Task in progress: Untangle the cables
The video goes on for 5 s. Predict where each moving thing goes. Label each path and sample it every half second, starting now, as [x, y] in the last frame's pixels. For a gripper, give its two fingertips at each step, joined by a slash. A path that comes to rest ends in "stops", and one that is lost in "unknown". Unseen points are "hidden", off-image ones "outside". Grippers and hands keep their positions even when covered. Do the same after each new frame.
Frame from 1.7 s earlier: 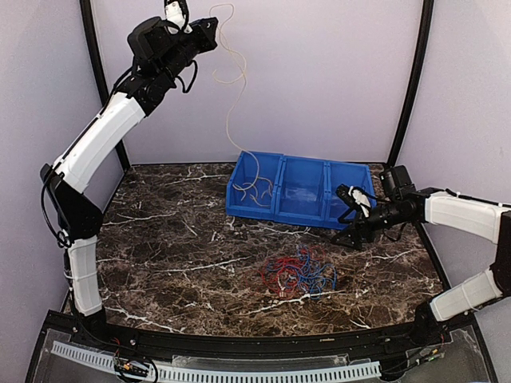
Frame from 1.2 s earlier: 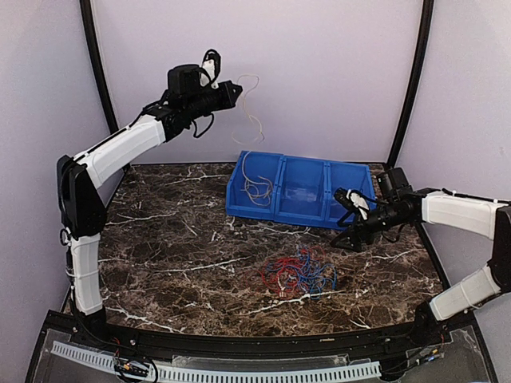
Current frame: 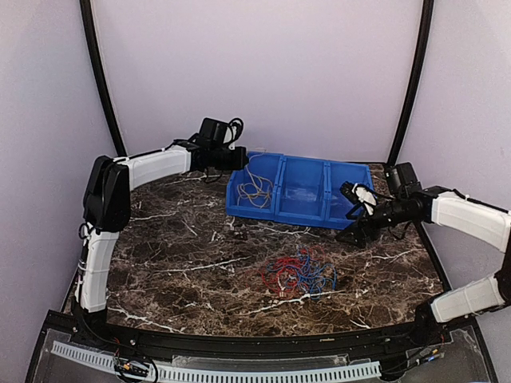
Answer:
blue cable: [315, 275] [315, 275] [315, 275] [315, 275] [315, 275] [315, 275] [315, 275] [310, 266] [299, 245] [296, 228] [303, 181]
blue cable: [307, 272] [307, 272] [307, 272] [307, 272] [307, 272] [307, 272] [307, 272] [301, 267] [288, 255] [288, 263] [284, 264]
blue cable: [305, 276] [305, 276] [305, 276] [305, 276] [305, 276] [305, 276] [305, 276] [299, 271] [286, 260] [292, 274] [284, 276]
bundle of red cables: [288, 273] [288, 273] [288, 273] [288, 273] [288, 273] [288, 273] [288, 273] [286, 271] [280, 266] [283, 275] [284, 272]
robot's left gripper: [247, 161]/[248, 161] [233, 160]/[258, 158] [191, 148]/[220, 150] [174, 166]/[205, 168] [185, 190]/[206, 194] [222, 210]/[235, 216] [225, 212]/[238, 217] [245, 217]/[257, 232] [277, 215]/[287, 232] [289, 240]/[292, 245] [278, 249]/[280, 252]
robot's right gripper: [337, 237]/[348, 216] [350, 222]/[363, 195] [348, 219]/[360, 191] [343, 227]/[353, 203] [346, 233]/[348, 216] [323, 266]/[321, 255] [323, 273]/[321, 269] [309, 245]/[309, 244] [296, 220]/[295, 219] [293, 186]/[293, 185] [314, 126]/[313, 125]

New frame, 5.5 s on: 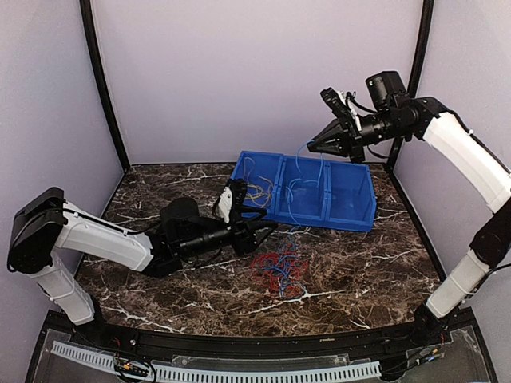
blue cable: [302, 188] [304, 180] [323, 140] [339, 120] [345, 128] [324, 134] [308, 168] [302, 192] stops
robot's left gripper: [267, 213]/[277, 225] [288, 178]/[303, 189] [305, 222]/[307, 224] [295, 254]/[296, 255] [289, 240]/[296, 248] [273, 215]/[283, 223] [252, 210]/[265, 219] [248, 211]/[262, 220] [241, 217]/[256, 224] [242, 226]/[257, 230] [245, 235]/[258, 239]
robot's right gripper: [310, 148]/[309, 147] [311, 152]/[311, 151] [336, 91]/[336, 90] [379, 56]/[379, 55] [361, 87]/[361, 87] [342, 96]/[343, 95] [321, 125]/[321, 125] [314, 146]/[318, 142] [322, 169]/[326, 159] [304, 230]/[304, 218] [293, 238]/[295, 229]

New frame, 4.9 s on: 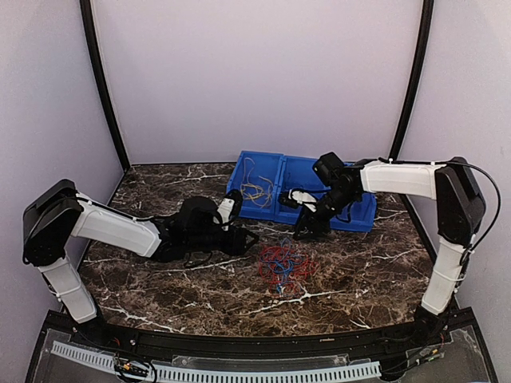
blue cable: [282, 266] [282, 266] [282, 266] [282, 266] [282, 266] [283, 258] [281, 250] [278, 242] [276, 238] [278, 214] [279, 189]
blue cable: [282, 274] [282, 274] [282, 274] [282, 274] [282, 274] [284, 272] [285, 268] [284, 264] [284, 261] [285, 258] [287, 256]
bundle of red cables: [285, 268] [285, 268] [285, 268] [285, 268] [285, 268] [285, 267] [283, 266] [278, 262] [275, 259] stops
robot's left gripper: [245, 234]/[258, 239] [246, 234]/[259, 238] [246, 235]/[259, 239] [247, 234]/[261, 238] [248, 234]/[261, 238] [251, 231]/[264, 236] [259, 224]/[271, 233] [275, 208]/[285, 216] [274, 205]/[283, 212] [276, 200]/[282, 204] [279, 221]/[286, 225]
robot's right gripper: [295, 238]/[296, 229] [288, 244]/[291, 237] [285, 243]/[288, 239] [284, 244]/[287, 239] [284, 245]/[287, 241] [282, 234]/[282, 234] [280, 218]/[280, 218] [277, 201]/[277, 201] [277, 198]/[277, 198] [276, 196]/[276, 196] [276, 160]/[276, 160]

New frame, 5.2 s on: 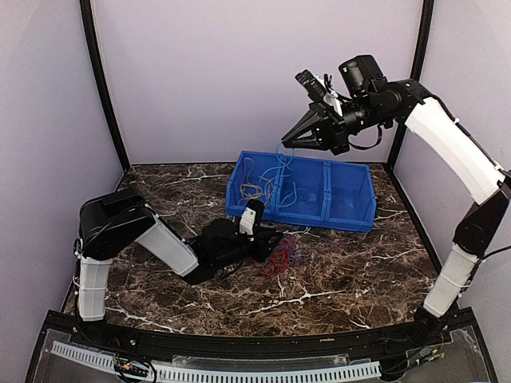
blue cable: [280, 177] [303, 168] [305, 167] [304, 181] [303, 192] stops
robot's left gripper: [275, 231]/[282, 234] [271, 241]/[277, 245] [265, 230]/[274, 236] [249, 214]/[261, 221] [241, 214]/[254, 220] [237, 213]/[251, 219] [236, 214]/[251, 221] [237, 218]/[253, 224] [238, 226]/[252, 229] [239, 230]/[253, 234] [240, 230]/[254, 233]
robot's right gripper: [286, 143]/[285, 142] [313, 114]/[313, 113] [310, 124]/[310, 123] [313, 133]/[314, 132] [306, 155]/[307, 155] [310, 158]/[311, 157] [311, 161]/[318, 156] [314, 157]/[320, 151] [290, 224]/[292, 217] [295, 250]/[295, 241] [294, 257]/[296, 250]

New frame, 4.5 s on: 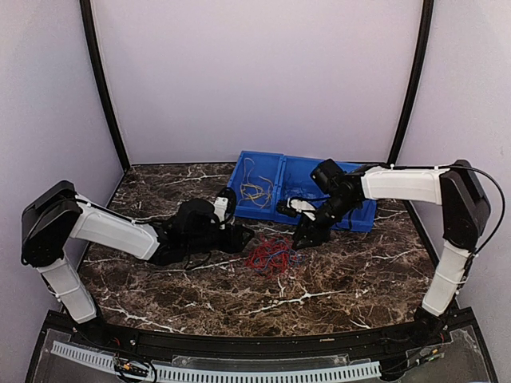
blue cable: [281, 256] [281, 256] [281, 256] [279, 251] [276, 248] [275, 247] [273, 244] [262, 231] [252, 209] [231, 175] [228, 174]
robot's left gripper: [239, 230]/[253, 233] [240, 230]/[254, 233] [240, 230]/[254, 233] [251, 229]/[263, 233] [263, 230]/[272, 237] [273, 231]/[280, 239] [275, 224]/[275, 224] [259, 200]/[260, 200] [242, 156]/[242, 156] [207, 86]/[207, 86] [200, 89]/[200, 89]
robot's right gripper: [294, 248]/[295, 239] [294, 257]/[296, 249] [293, 251]/[293, 250] [290, 239]/[290, 239] [289, 234]/[289, 233] [288, 233]/[288, 233] [288, 236]/[287, 231] [275, 245]/[274, 239] [274, 260]/[274, 260] [275, 261]/[275, 261] [273, 233]/[273, 223]

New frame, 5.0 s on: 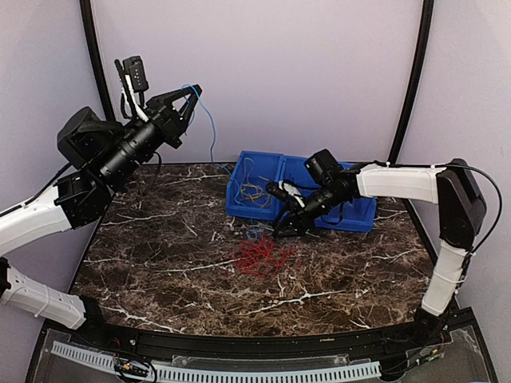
blue cable: [228, 174] [232, 177] [230, 177] [229, 176] [226, 172] [205, 148] [190, 140] [213, 151] [279, 167] [297, 180] [303, 174]
robot's left gripper: [199, 88]/[199, 88] [206, 95]/[206, 95] [203, 95]/[204, 95] [201, 94]/[201, 94] [199, 92]/[200, 93] [161, 44]/[162, 44] [158, 51]/[158, 51] [175, 78]/[175, 78] [259, 124]/[260, 124] [296, 148]/[296, 148] [304, 135]/[304, 135]
robot's right gripper: [274, 236]/[273, 226] [263, 241]/[262, 229] [267, 246]/[265, 233] [272, 239]/[269, 226] [263, 246]/[262, 245] [266, 250]/[266, 250] [260, 179]/[260, 179] [269, 177]/[269, 177] [295, 169]/[296, 168] [310, 181]/[317, 176] [328, 195]/[334, 187]

